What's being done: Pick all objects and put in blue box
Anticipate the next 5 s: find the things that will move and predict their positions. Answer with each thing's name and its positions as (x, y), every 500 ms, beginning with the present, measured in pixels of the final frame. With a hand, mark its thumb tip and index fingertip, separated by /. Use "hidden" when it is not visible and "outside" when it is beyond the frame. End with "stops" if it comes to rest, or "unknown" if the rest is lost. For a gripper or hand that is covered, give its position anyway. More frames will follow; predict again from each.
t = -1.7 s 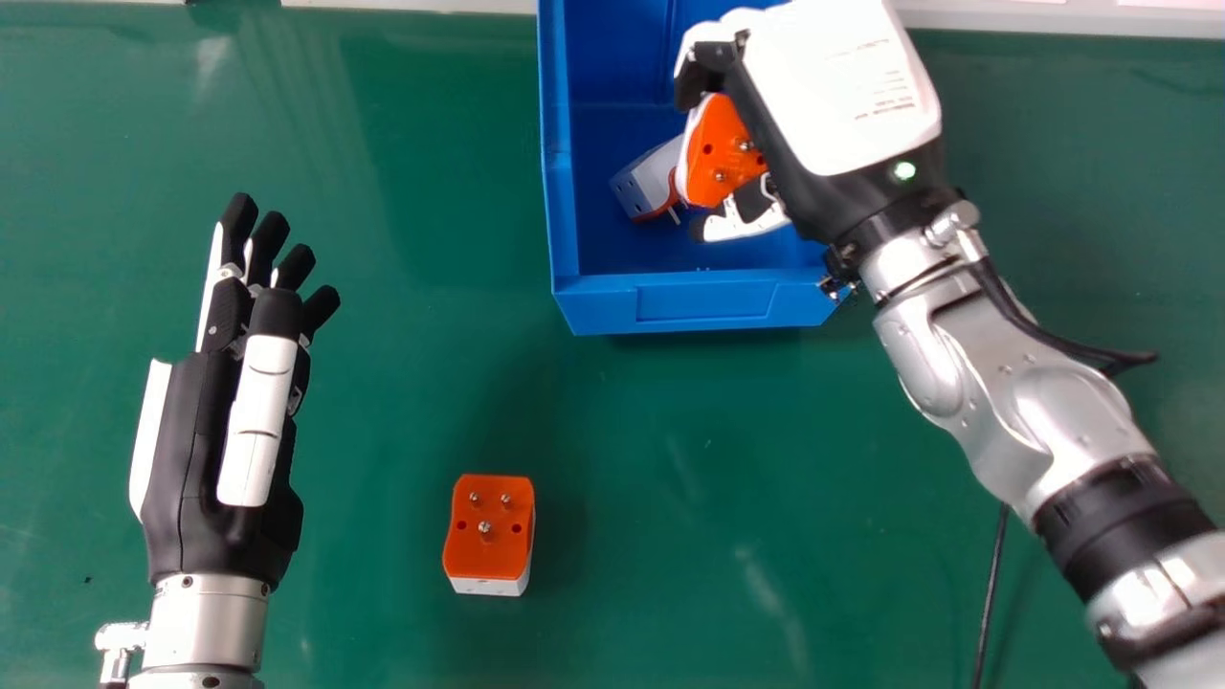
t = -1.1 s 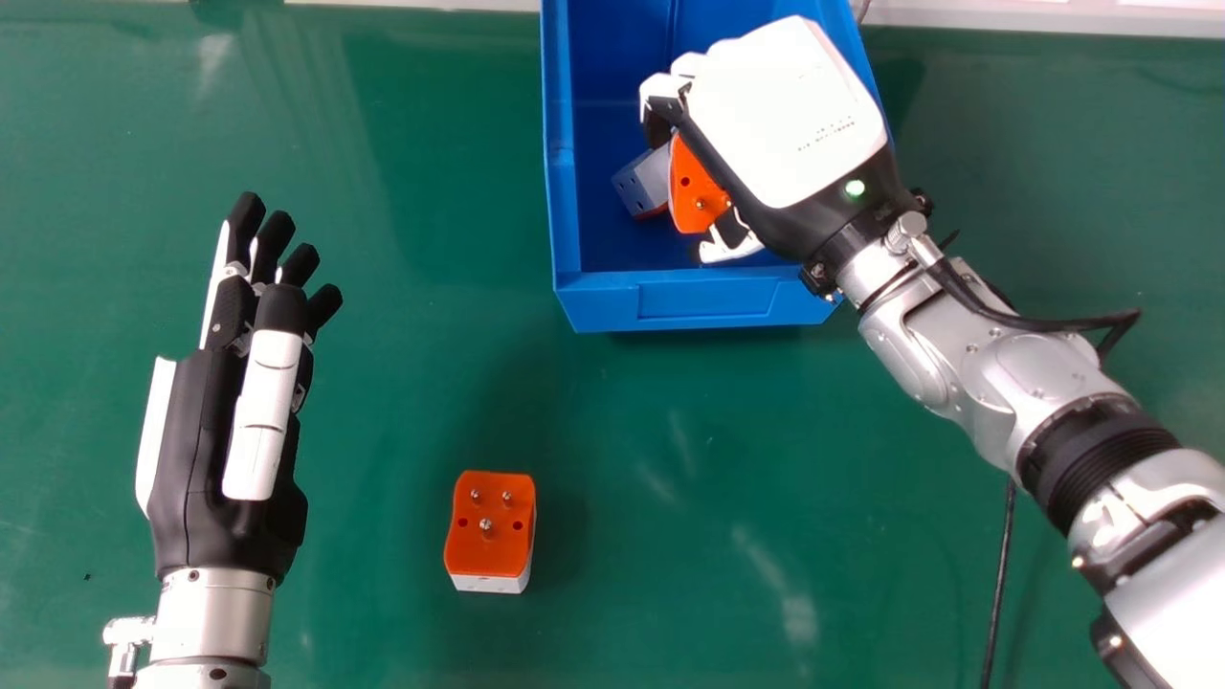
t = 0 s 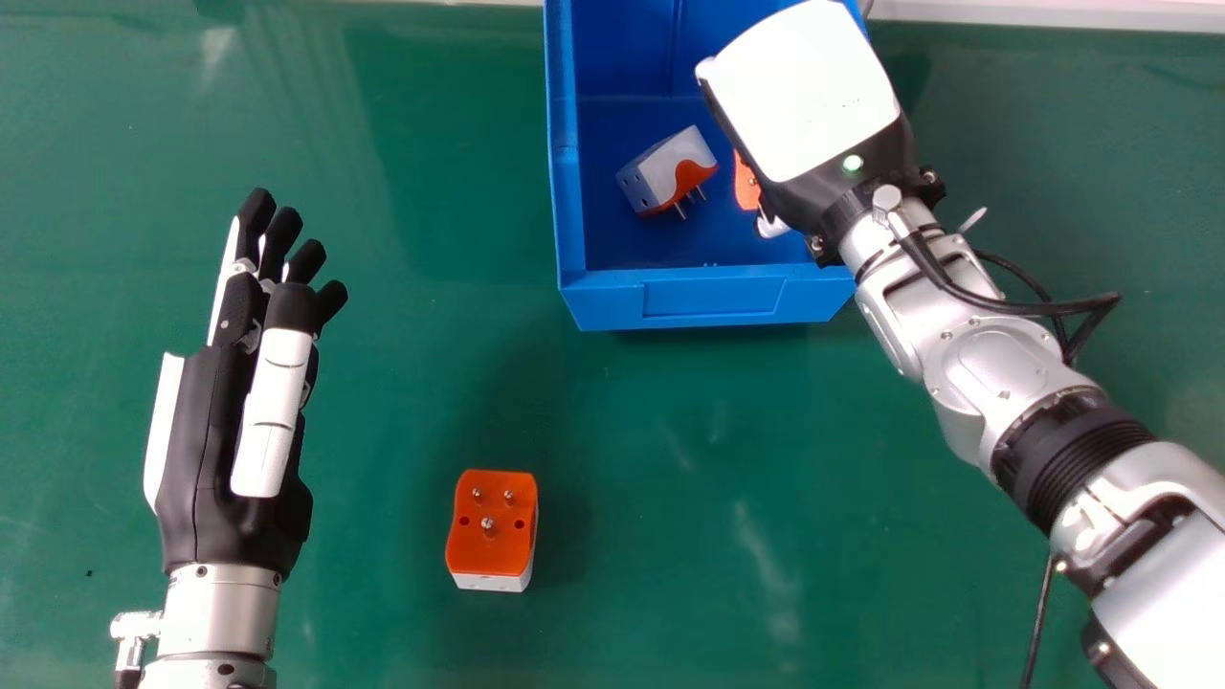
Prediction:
white and orange plug adapter: (771, 168) (745, 195) (718, 222) stops
white and orange plug adapter: (664, 172) (644, 166) (624, 161) stops
right robot hand: (758, 228)/(723, 119) (747, 209)/(701, 59) (737, 189)/(680, 0) (687, 278)/(752, 0) (670, 423)/(727, 33) (621, 479)/(641, 91) (571, 535)/(555, 149) (528, 584)/(492, 210) (494, 623)/(462, 274) (461, 662)/(433, 338) (454, 671)/(433, 367)

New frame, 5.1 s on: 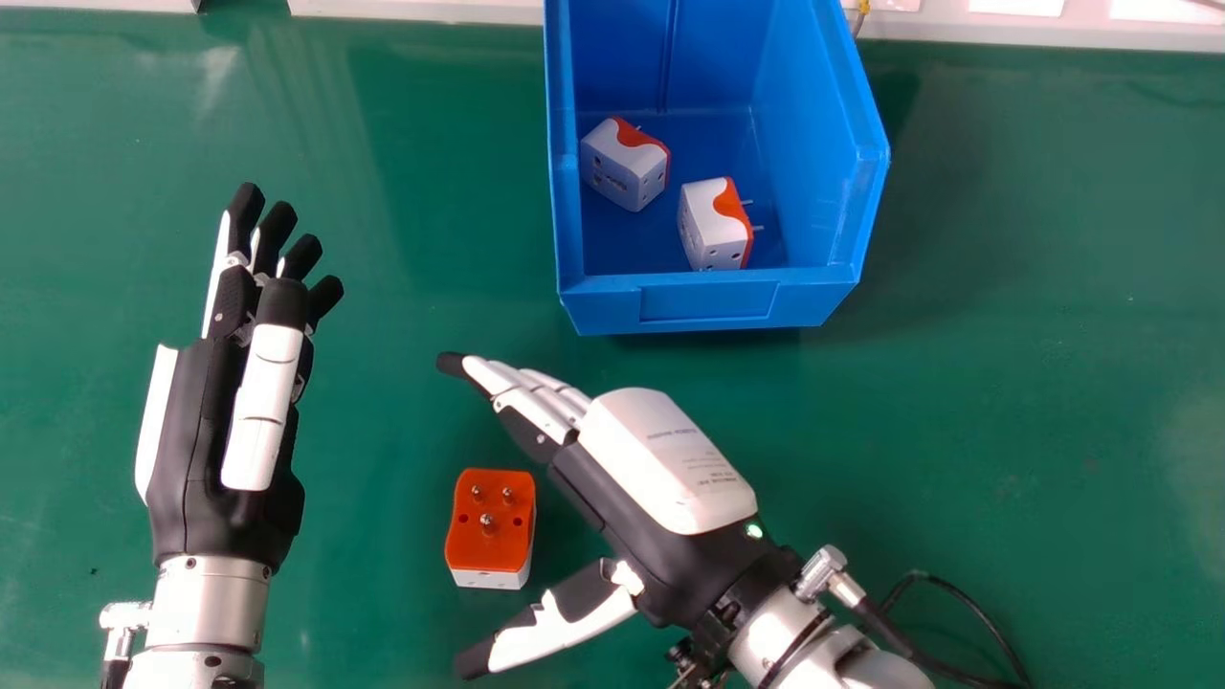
right robot hand: (461, 664)/(442, 362) (477, 647)/(465, 362) (473, 655)/(448, 377) (490, 671)/(445, 419) (505, 682)/(443, 451) (513, 673)/(450, 450) (512, 660)/(447, 436) (497, 647)/(434, 426) (483, 643)/(412, 439) (479, 638)/(411, 459) (475, 623)/(420, 474)

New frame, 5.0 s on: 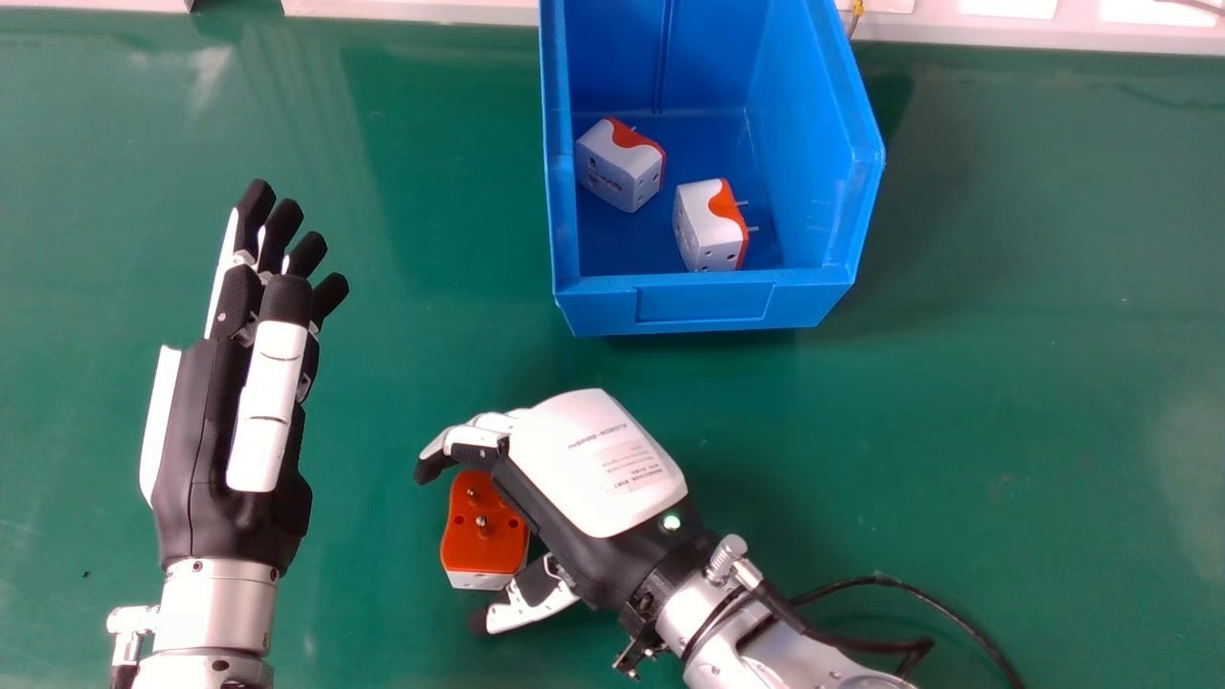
white and orange plug adapter: (490, 528) (485, 529) (482, 529) (488, 499) (529, 425) (604, 339) (665, 266) (689, 228) (714, 191) (744, 178) (755, 181)
left robot hand: (287, 283)/(260, 186) (288, 283)/(263, 187) (290, 283)/(266, 188) (291, 281)/(268, 186) (289, 282)/(266, 186) (285, 287)/(260, 190) (284, 290)/(258, 192) (293, 285)/(265, 189) (301, 281)/(271, 185) (309, 280)/(279, 185) (312, 283)/(283, 187)
right robot hand: (475, 622)/(421, 475) (472, 613)/(430, 483) (472, 608)/(435, 488) (475, 582)/(440, 458) (506, 517)/(480, 377) (565, 440)/(552, 279) (617, 370)/(614, 199) (650, 320)/(647, 169) (682, 271)/(680, 140) (724, 254)/(713, 137) (741, 251)/(723, 140)

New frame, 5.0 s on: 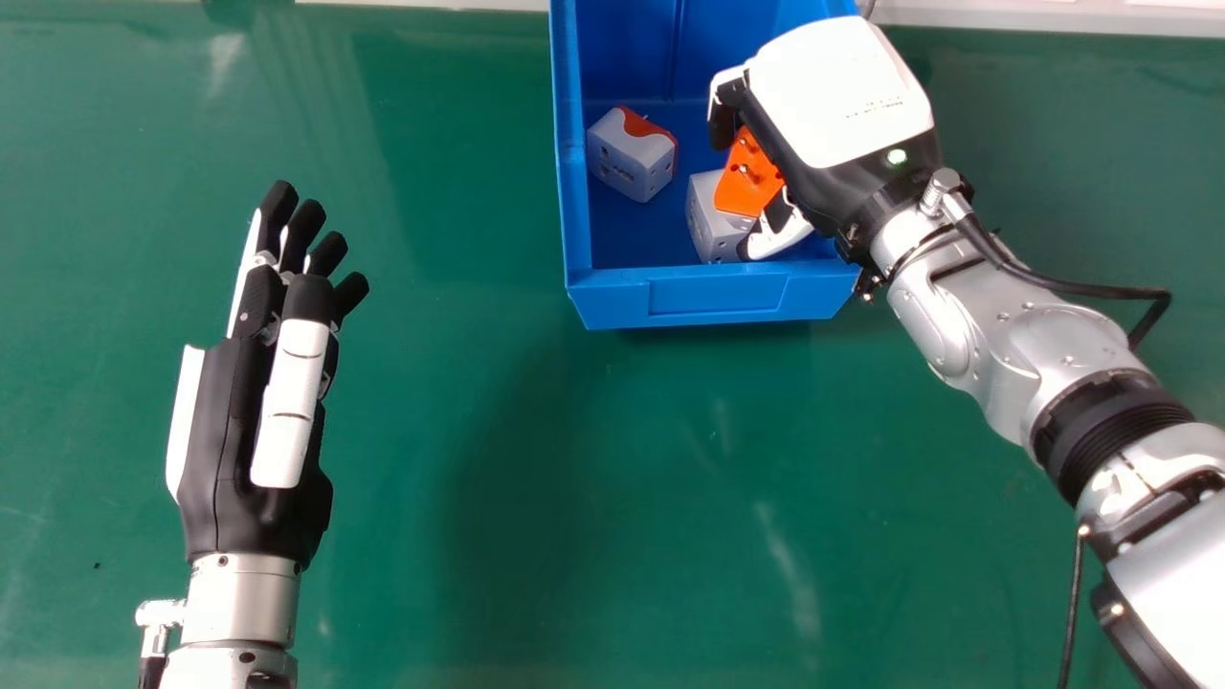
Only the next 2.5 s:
white and orange plug adapter: (718, 222) (733, 218) (725, 218) (706, 220) (692, 223) (689, 224)
white and orange plug adapter: (754, 180) (769, 189) (754, 168) (765, 219) (760, 230) (758, 230)
right robot hand: (739, 251)/(722, 140) (768, 253)/(735, 149) (712, 224)/(672, 10) (671, 227)/(718, 2) (667, 356)/(838, 57) (671, 453)/(850, 186)

